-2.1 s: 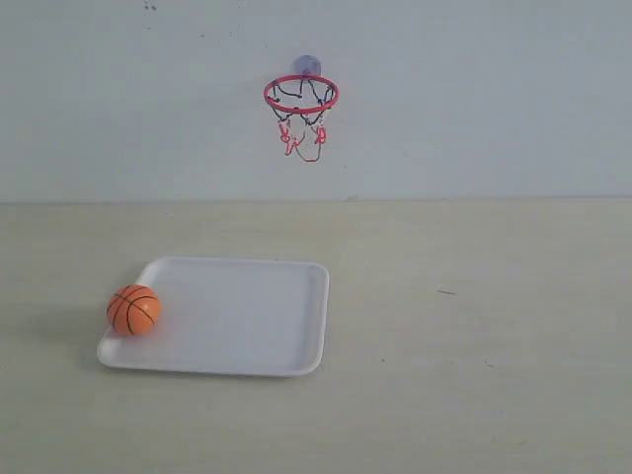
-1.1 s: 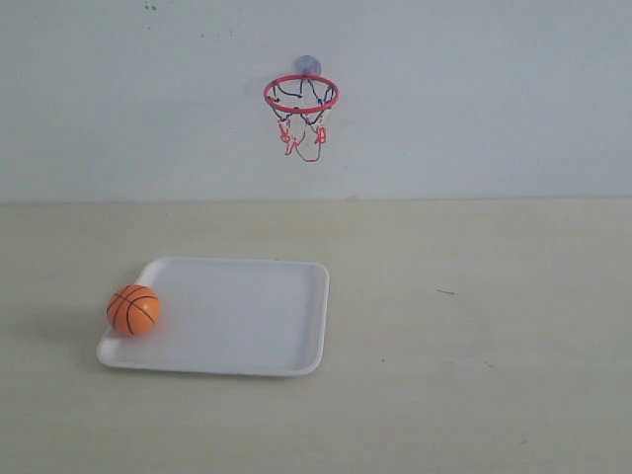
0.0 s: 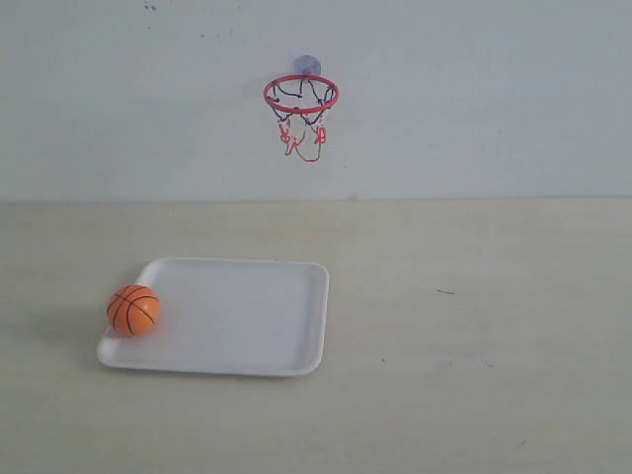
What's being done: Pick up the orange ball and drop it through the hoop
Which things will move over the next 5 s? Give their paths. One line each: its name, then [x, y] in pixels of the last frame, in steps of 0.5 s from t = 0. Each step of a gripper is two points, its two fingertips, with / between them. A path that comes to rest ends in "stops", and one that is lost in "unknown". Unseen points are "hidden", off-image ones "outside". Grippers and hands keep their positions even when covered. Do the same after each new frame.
orange basketball: [133, 310] [133, 310] [133, 310] [133, 310] [133, 310] [135, 307] [145, 288] [156, 268] [209, 138] [229, 42] [256, 37]
robot's left gripper: outside outside outside [70, 210]/[74, 210] [111, 271]/[114, 271] [91, 250]/[142, 256] [109, 303]/[157, 307] [126, 288]/[161, 286] [196, 136]/[229, 134] [215, 43]/[240, 30] [245, 49]/[264, 32]

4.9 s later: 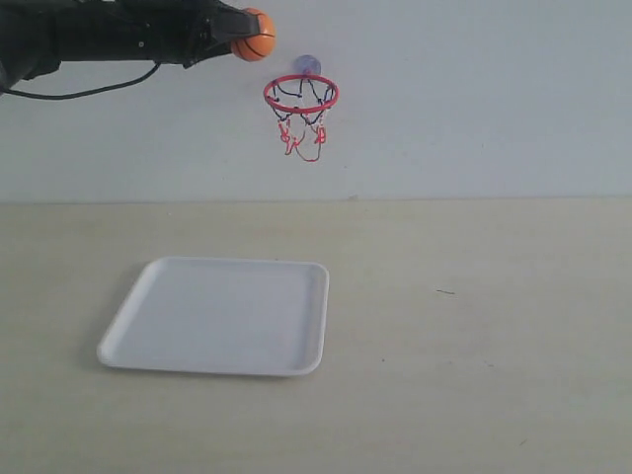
orange basketball: [251, 35] [287, 49] [295, 45] [290, 40] [287, 39] [311, 78] [374, 161] [441, 226] [480, 244] [508, 249] [525, 255]
robot's left gripper: [240, 42]/[261, 26] [281, 57]/[304, 44] [278, 45]/[306, 40] [272, 37]/[301, 35] [272, 38]/[301, 36] [268, 38]/[301, 36] [271, 62]/[276, 62] [206, 135]/[208, 135] [242, 328]/[244, 328] [263, 400]/[265, 398] [259, 379]/[261, 377]

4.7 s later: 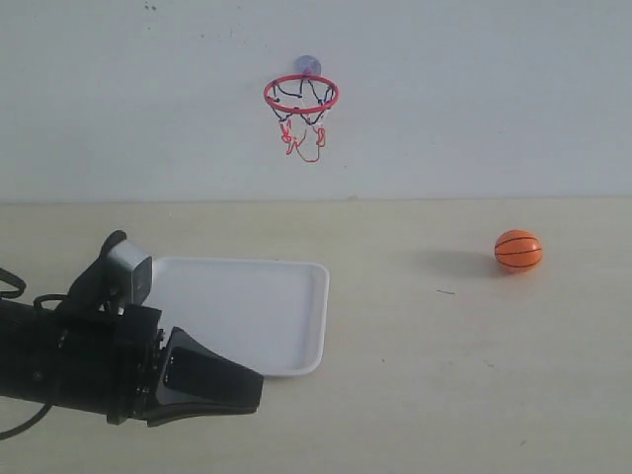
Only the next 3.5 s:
orange basketball: [518, 251] [529, 257] [539, 263] [550, 270] [542, 257] [534, 245] stops
robot's left gripper: [264, 397]/[265, 395] [219, 296]/[221, 296] outside outside outside outside outside outside

